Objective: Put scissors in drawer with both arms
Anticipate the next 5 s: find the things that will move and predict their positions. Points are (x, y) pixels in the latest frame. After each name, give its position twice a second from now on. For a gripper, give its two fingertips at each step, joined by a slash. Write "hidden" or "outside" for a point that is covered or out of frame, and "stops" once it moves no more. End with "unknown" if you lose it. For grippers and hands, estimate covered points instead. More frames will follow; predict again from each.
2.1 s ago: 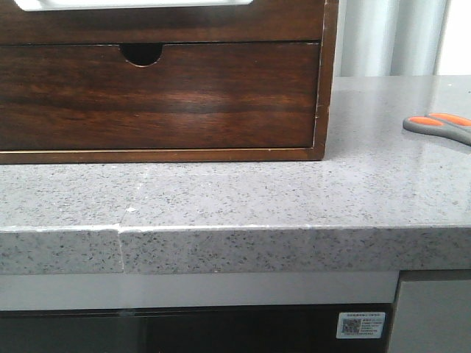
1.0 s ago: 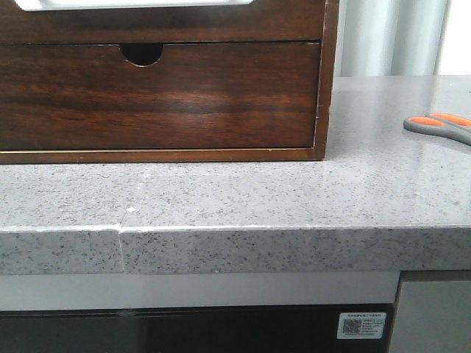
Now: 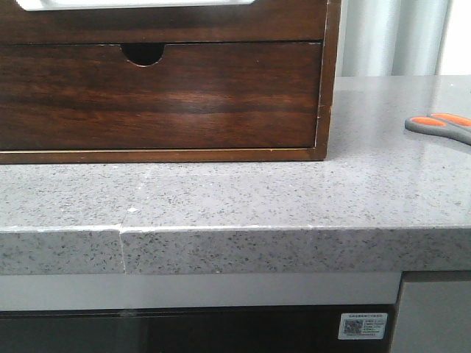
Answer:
left gripper: outside outside outside outside outside outside (85, 12)/(79, 0) (80, 12)/(74, 0) (69, 9)/(65, 0) (60, 7)/(57, 0) outside

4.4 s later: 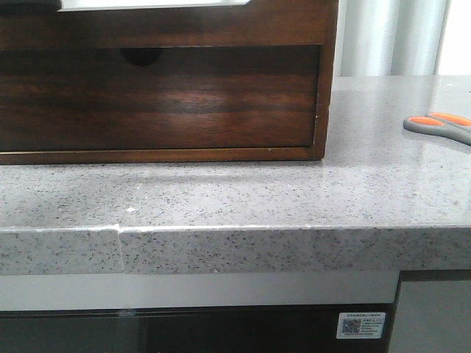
right gripper: outside outside outside outside outside outside (459, 122)/(470, 114) (457, 142)/(470, 132) (461, 145)/(470, 136) outside outside

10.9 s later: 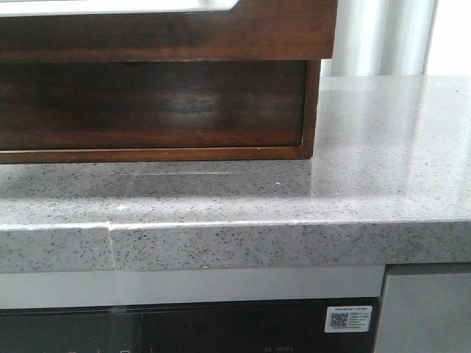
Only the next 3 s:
wooden drawer with white handle: (141, 26) (141, 26) (141, 26) (141, 26) (134, 26) (127, 26) (125, 26)

